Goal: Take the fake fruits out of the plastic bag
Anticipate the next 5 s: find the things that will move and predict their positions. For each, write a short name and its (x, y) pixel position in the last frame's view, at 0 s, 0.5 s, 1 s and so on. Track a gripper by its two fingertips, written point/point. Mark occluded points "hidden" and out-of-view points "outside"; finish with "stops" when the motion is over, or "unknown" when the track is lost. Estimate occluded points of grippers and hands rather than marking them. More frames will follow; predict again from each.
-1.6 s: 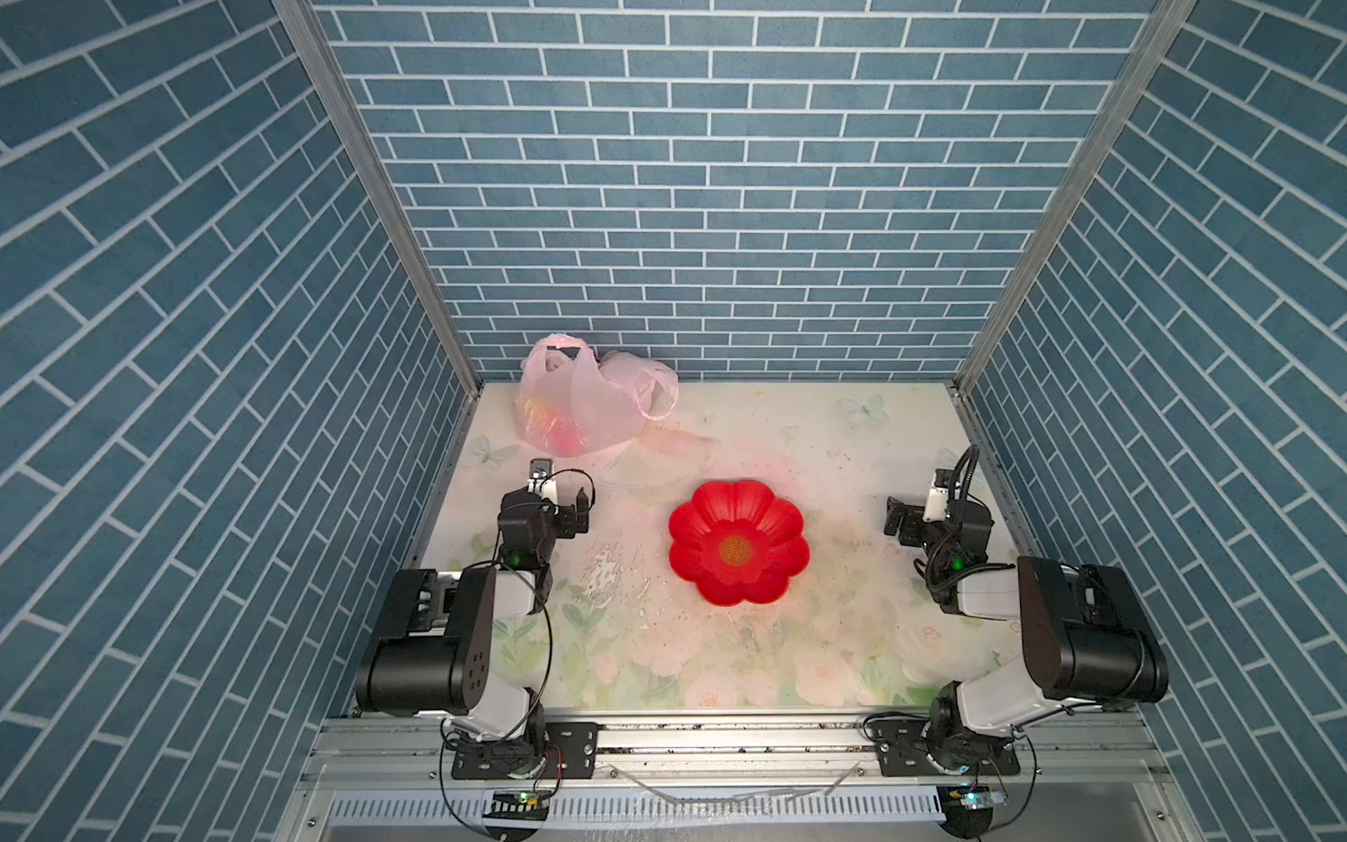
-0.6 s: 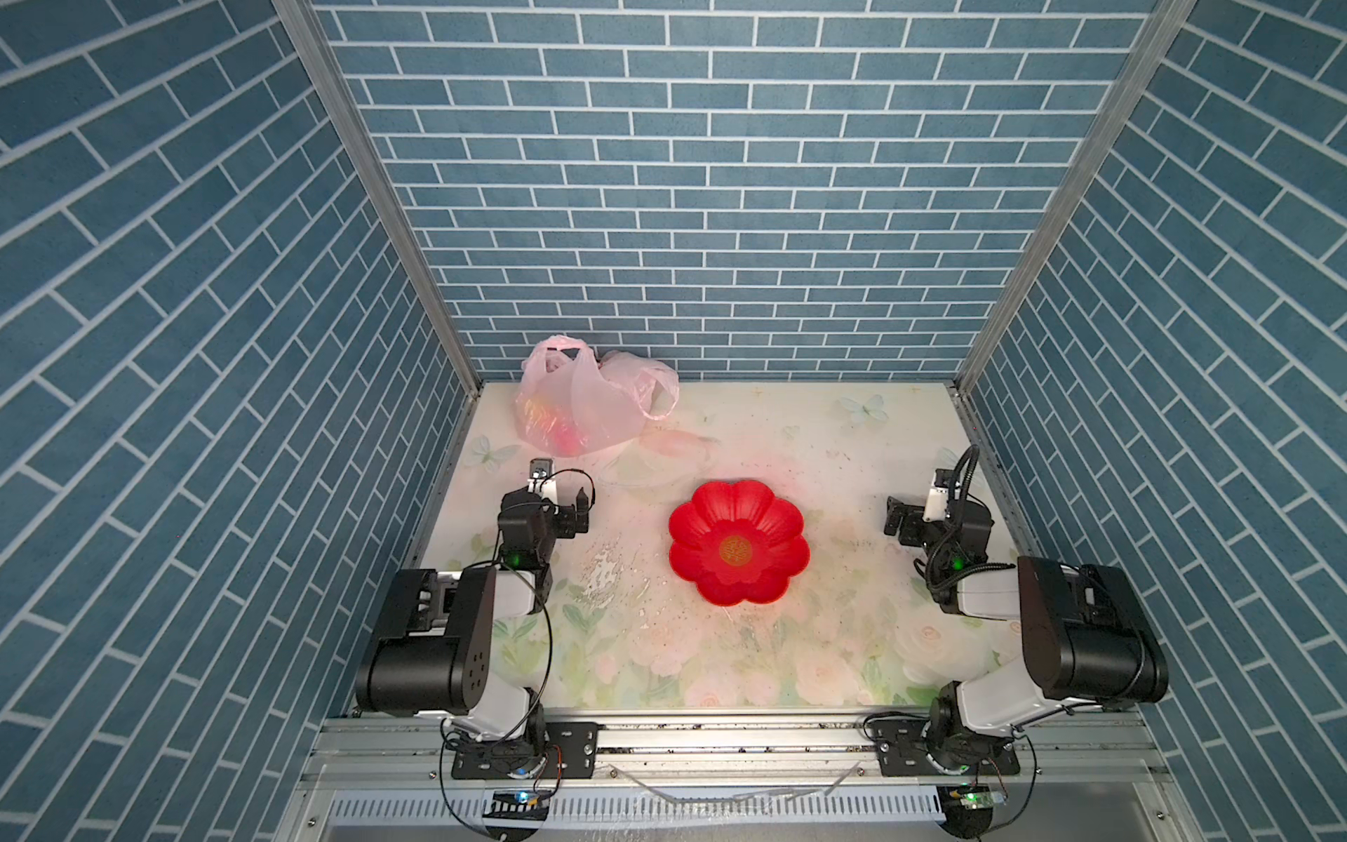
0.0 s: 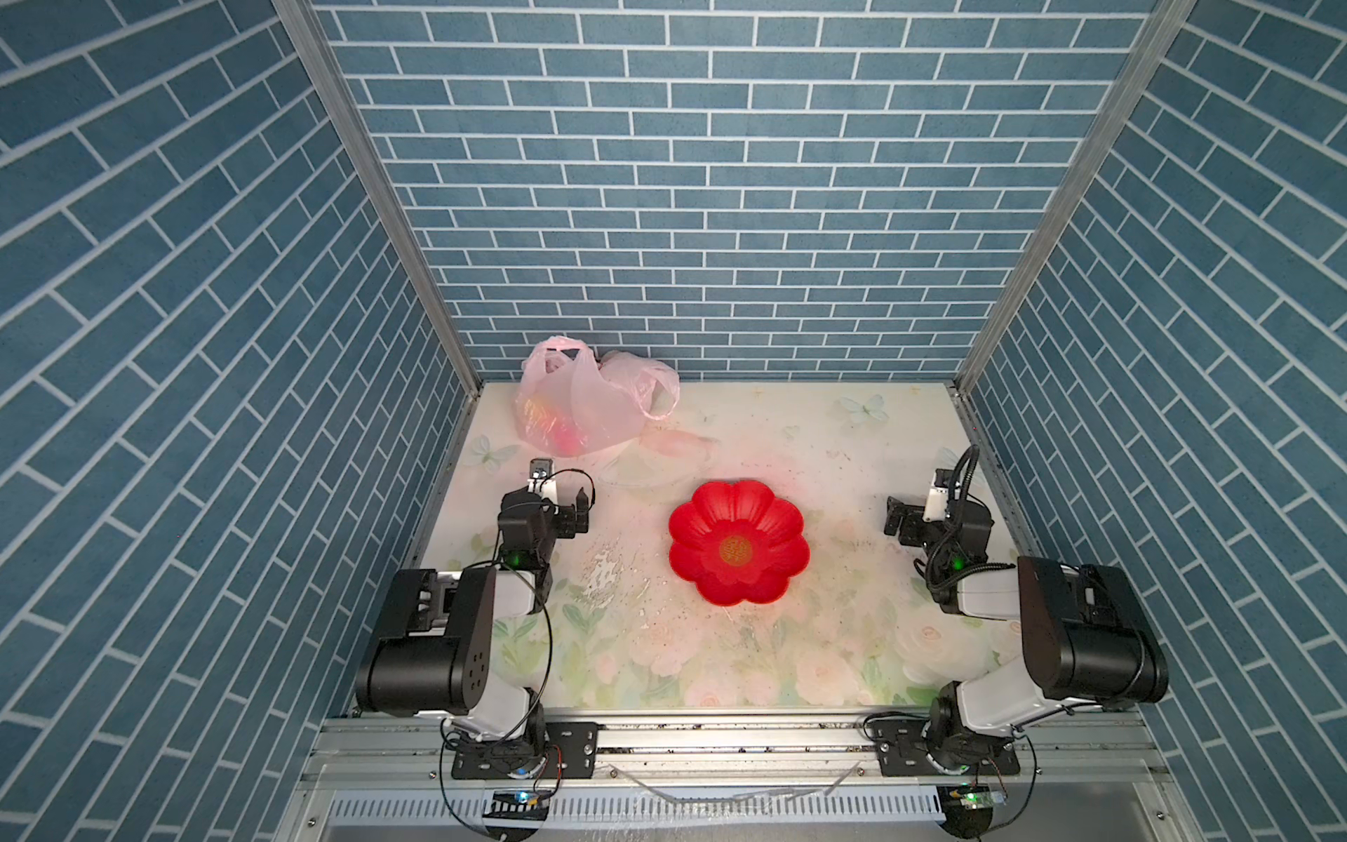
red flower-shaped bowl: (739, 541) (739, 541) (739, 541) (739, 541) (739, 541) (743, 542) (761, 554) (783, 577) stops
robot's left gripper: (531, 487)/(580, 489) (494, 457)/(546, 440) (520, 436)/(567, 411) (561, 440)/(611, 428) (574, 443)/(623, 436) (575, 443)/(623, 436) (575, 444)/(623, 436) (574, 451)/(622, 441) (552, 401)/(604, 384) (547, 366)/(591, 353) (570, 351)/(602, 339)
robot's right gripper: (891, 501)/(940, 506) (931, 468)/(982, 490) (866, 491)/(914, 510) (818, 527)/(857, 537) (794, 549)/(823, 557) (790, 546)/(792, 547) (826, 573)/(827, 574) (843, 602)/(850, 605) (839, 579)/(872, 592) (866, 535)/(900, 549) (860, 522)/(894, 535)

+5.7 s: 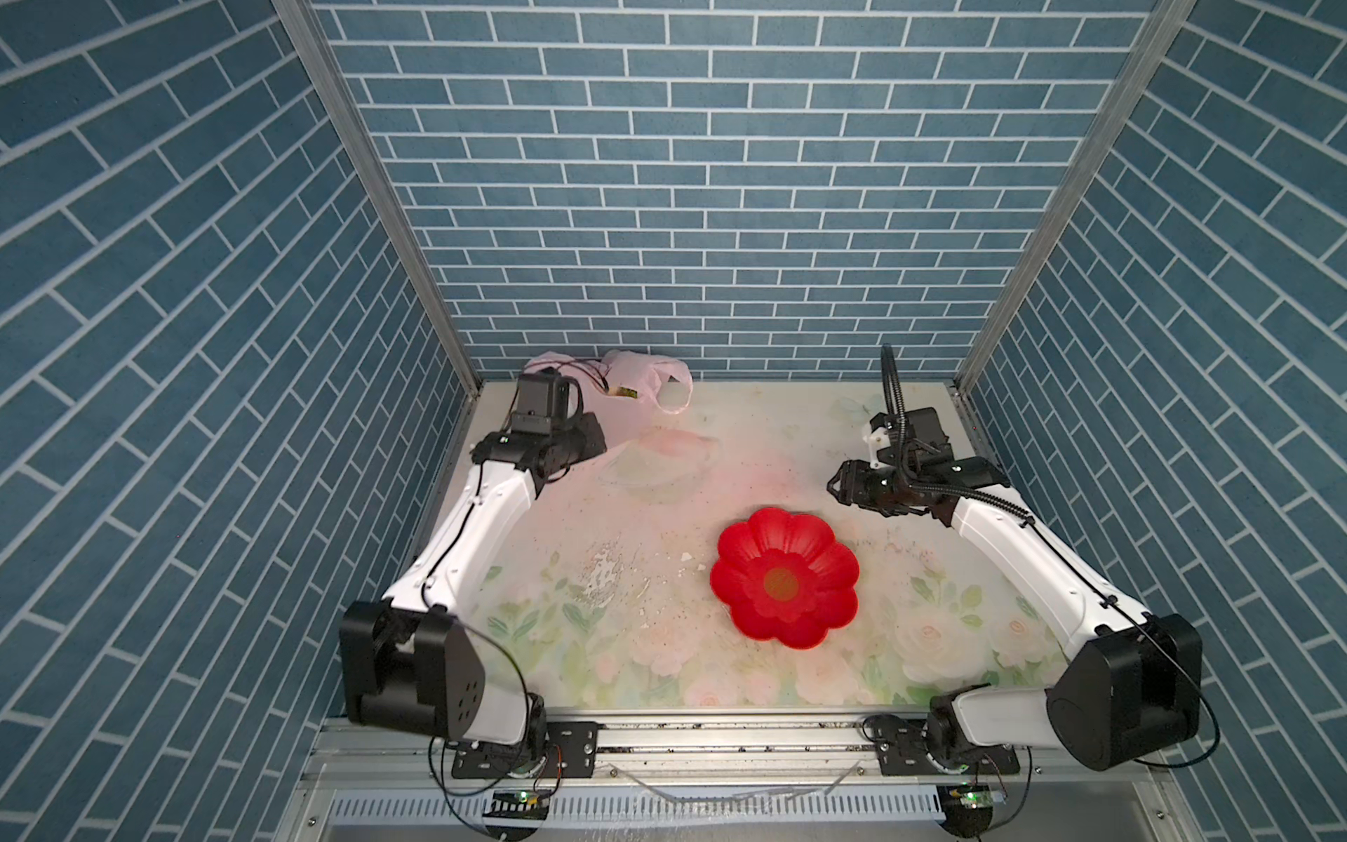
pink plastic bag: (596, 406) (593, 406) (595, 408) (597, 408) (598, 408) (612, 400) (608, 474) (615, 499) (620, 521) (615, 529) (612, 530)
pale yellow pear: hidden hidden hidden hidden hidden (604, 394) (600, 478) (596, 505) (593, 527) stops
red fake fruit: hidden hidden hidden hidden hidden hidden (577, 516) (570, 545) (564, 569) stops
green fake fruit: (625, 394) (625, 394) (625, 394) (624, 397) (623, 400) (629, 389) (644, 453) (646, 483) (648, 507) hidden hidden
orange fake fruit: hidden hidden hidden hidden hidden hidden (566, 490) (562, 516) (557, 537) stops
bright yellow fake fruit: hidden hidden hidden hidden hidden hidden (583, 469) (579, 495) (577, 517) (577, 521) hidden
robot's left gripper: (588, 434)/(595, 432) (571, 510)/(584, 505) (571, 399)/(605, 388) (582, 352)/(611, 345) (604, 361)/(605, 360) (587, 419)/(587, 419) (560, 532)/(560, 532) (537, 584)/(537, 584) (535, 601)/(535, 601) (535, 588)/(535, 588) (556, 583)/(556, 583)
robot's right gripper: (829, 488)/(856, 495) (758, 458)/(785, 454) (756, 455)/(784, 451) (756, 462)/(785, 459) (757, 466)/(785, 462) (747, 462)/(774, 457) (711, 448)/(738, 436) (716, 444)/(744, 426) (640, 447)/(654, 432) (627, 575)/(630, 572) (653, 598)/(655, 595)

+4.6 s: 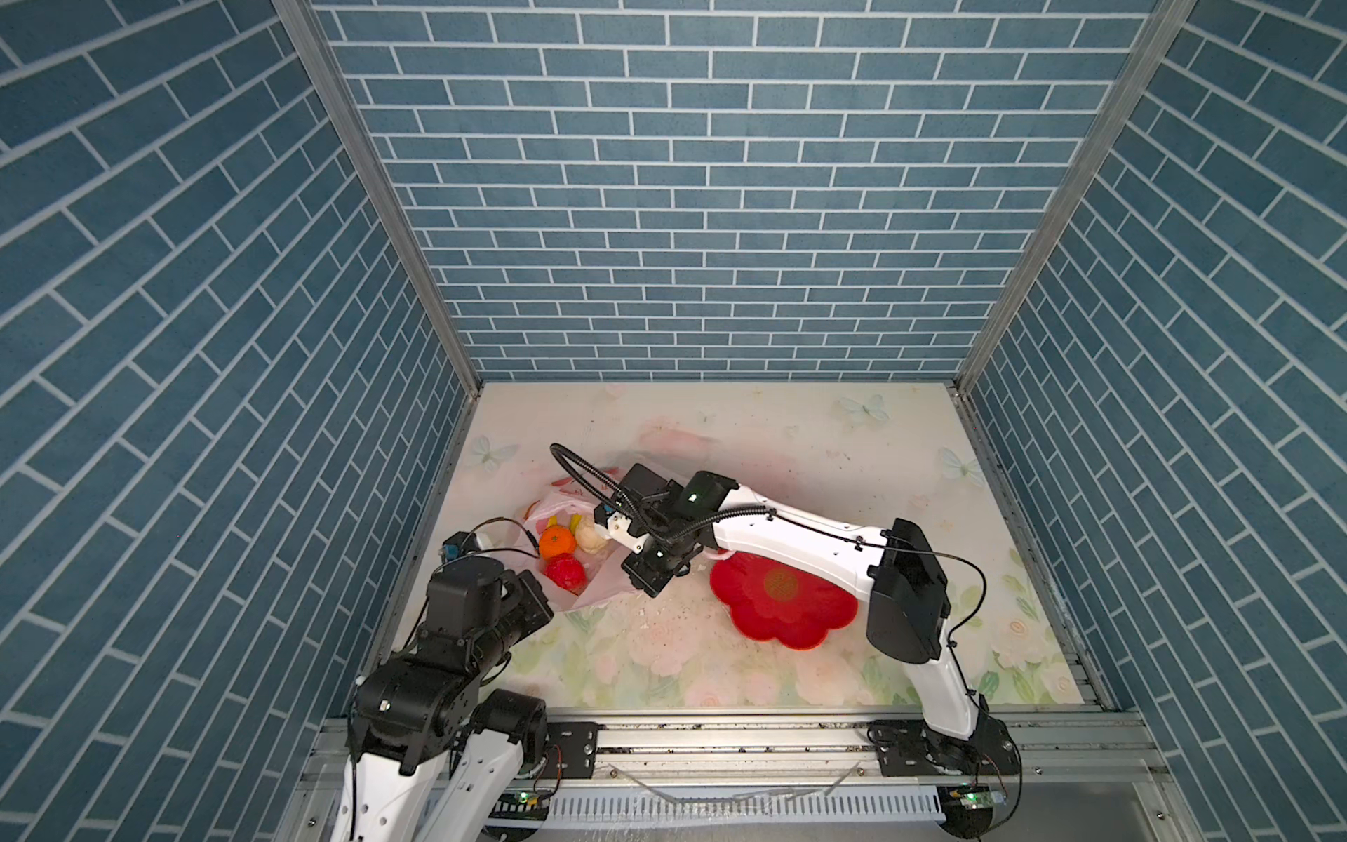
pale yellow pear: (591, 533) (594, 533) (596, 532) (596, 529) (593, 527) (593, 528) (596, 528) (598, 528) (598, 528) (608, 523) (617, 518)
robot's left gripper: (539, 585)/(539, 585) (558, 584)/(558, 584) (560, 583)/(560, 583) (555, 598)/(555, 598) (553, 592)/(553, 592) (552, 584)/(552, 584) (555, 588)/(555, 588) (557, 590)/(557, 590) (562, 586)/(562, 586) (566, 568)/(566, 568) (567, 557)/(567, 557)
robot's right gripper: (635, 585)/(638, 582) (653, 586)/(657, 582) (621, 534)/(630, 527) (586, 491)/(603, 480) (589, 512)/(614, 498) (590, 523)/(620, 514) (583, 518)/(615, 514) (581, 522)/(612, 519) (582, 522)/(606, 520) (597, 532)/(621, 527) (603, 520)/(626, 511)

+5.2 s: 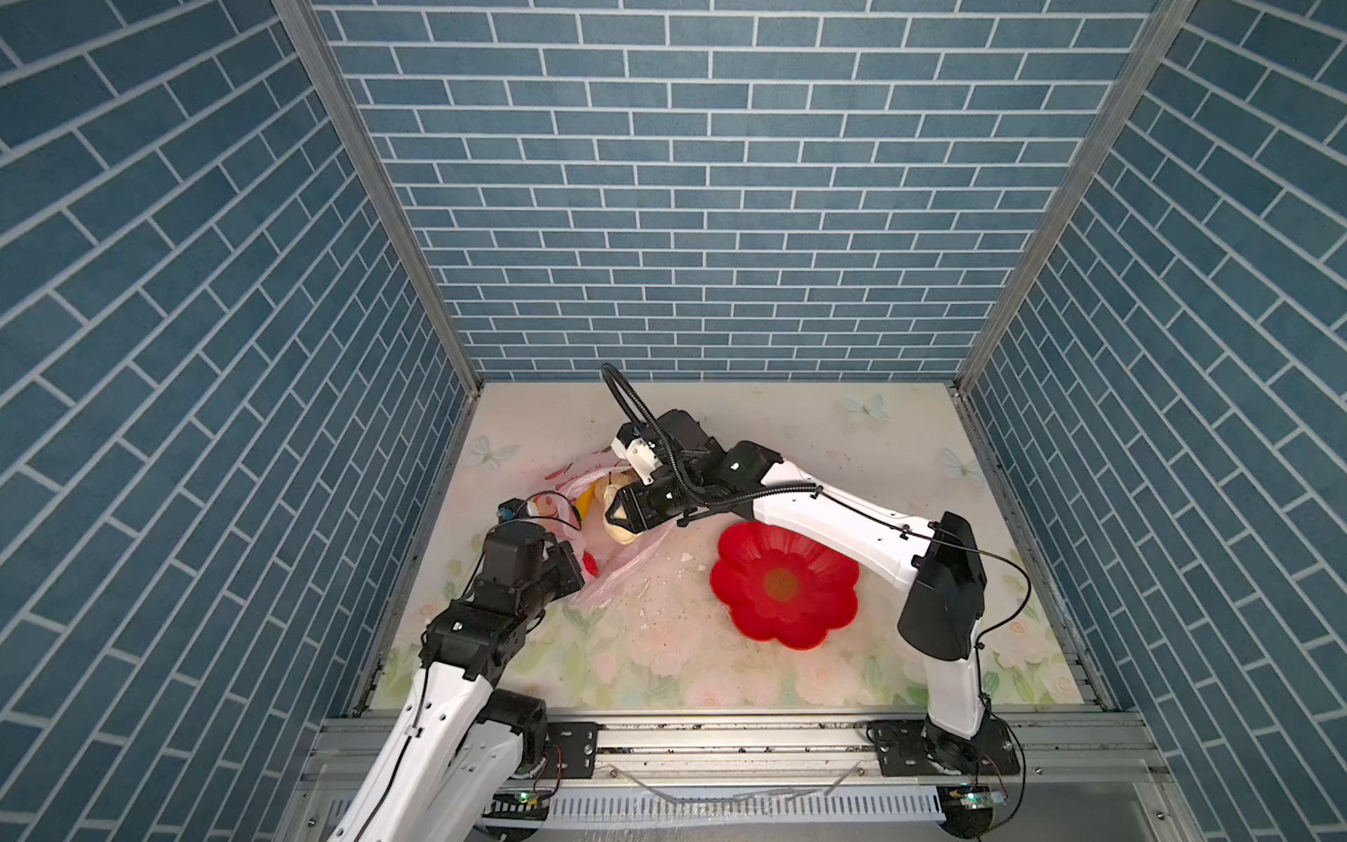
pale yellow pear: (621, 516) (627, 493) (627, 455) (693, 423) (756, 474) (784, 544) (779, 565) (777, 575) (781, 575) stops
robot's right gripper: (608, 519)/(631, 509) (619, 497)/(641, 485) (618, 460)/(640, 450) (684, 403)/(707, 400) (750, 481)/(775, 479) (773, 549)/(800, 548) (766, 573)/(792, 574) (761, 570)/(787, 572) (759, 570)/(792, 573) (763, 545)/(803, 547) (730, 471)/(764, 465)

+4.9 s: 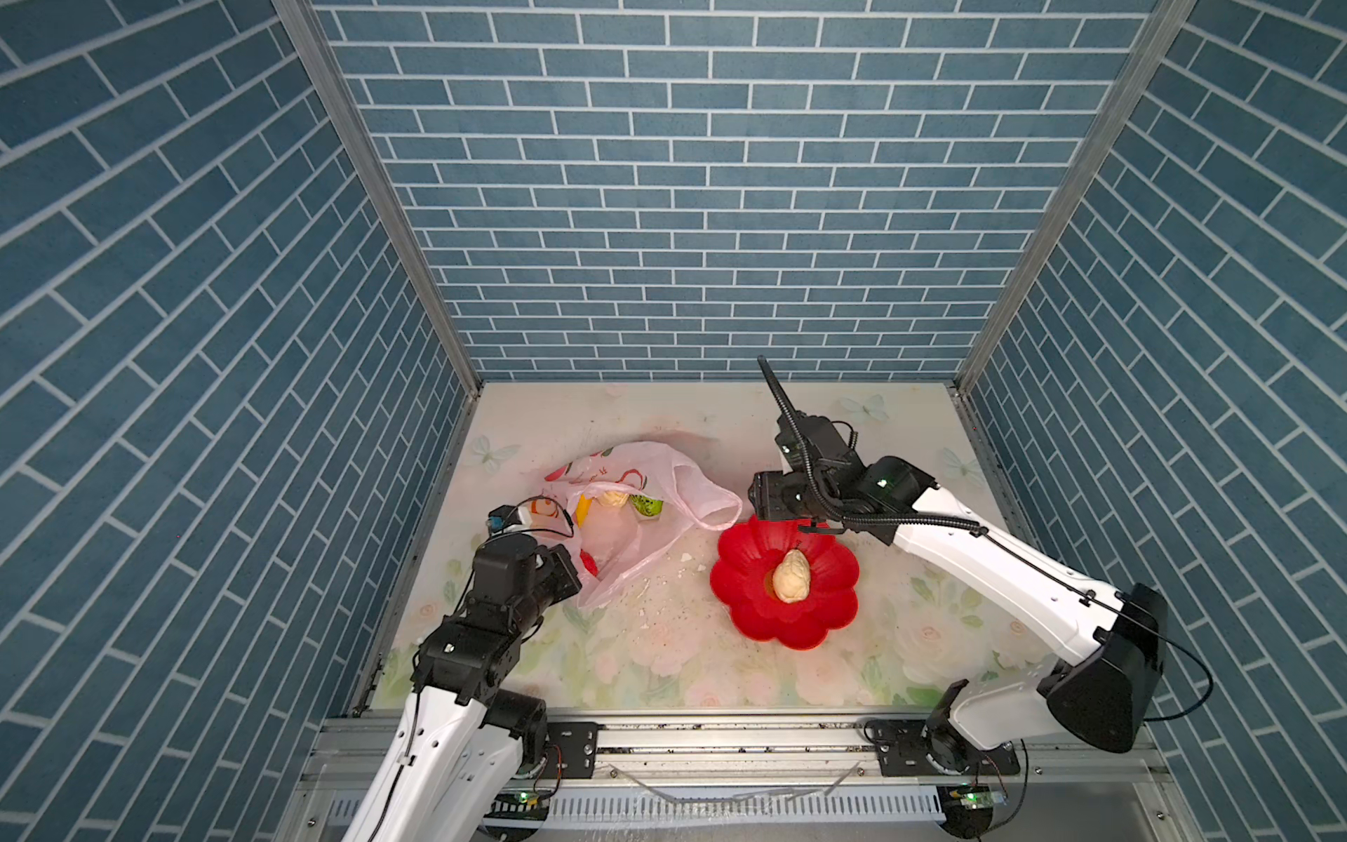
red fake fruit: (579, 564) (579, 564) (579, 564) (579, 562) (579, 562) (580, 560) (581, 560) (585, 553) (588, 544) (611, 541) (678, 502)
robot's left gripper: (568, 554)/(568, 554) (560, 573)/(560, 573) (545, 594)/(545, 594) (541, 603)/(541, 603) (550, 618)/(550, 618) (552, 617)/(552, 617) (553, 615)/(553, 615) (552, 609)/(552, 609) (557, 589)/(557, 589) (561, 567)/(561, 567) (566, 554)/(566, 554)
robot's right gripper: (751, 495)/(785, 493) (628, 481)/(653, 470) (593, 544)/(610, 533) (578, 559)/(601, 546) (561, 560)/(589, 547) (555, 563)/(584, 551) (558, 573)/(587, 560) (564, 573)/(583, 565) (577, 552)/(597, 541) (602, 542)/(622, 529) (671, 499)/(694, 487)

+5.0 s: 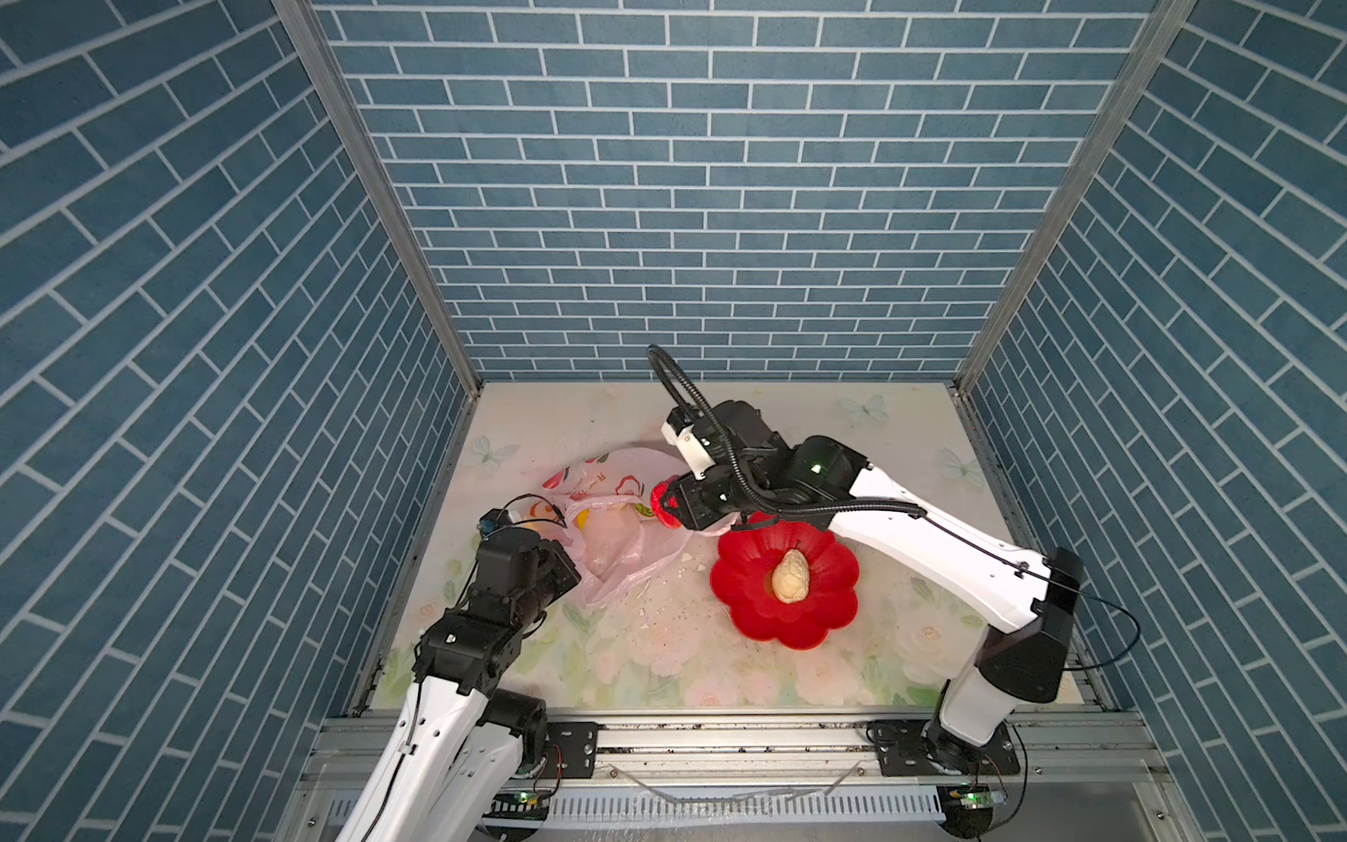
red fake fruit: (669, 503) (793, 487) (837, 543) (830, 567) (820, 575) (815, 577) (815, 577) (815, 577) (816, 577) (817, 577) hidden
robot's left gripper: (566, 555)/(566, 555) (570, 548)/(570, 548) (571, 544)/(571, 544) (571, 544)/(571, 544) (571, 544)/(571, 544) stops
robot's right gripper: (664, 503)/(687, 490) (786, 479)/(812, 474) (827, 538)/(853, 536) (820, 560)/(845, 558) (808, 567)/(832, 565) (802, 570)/(829, 569) (799, 571)/(836, 570) (790, 505)/(823, 503) (652, 480)/(674, 472) (600, 527)/(616, 519) (606, 536)/(621, 529)

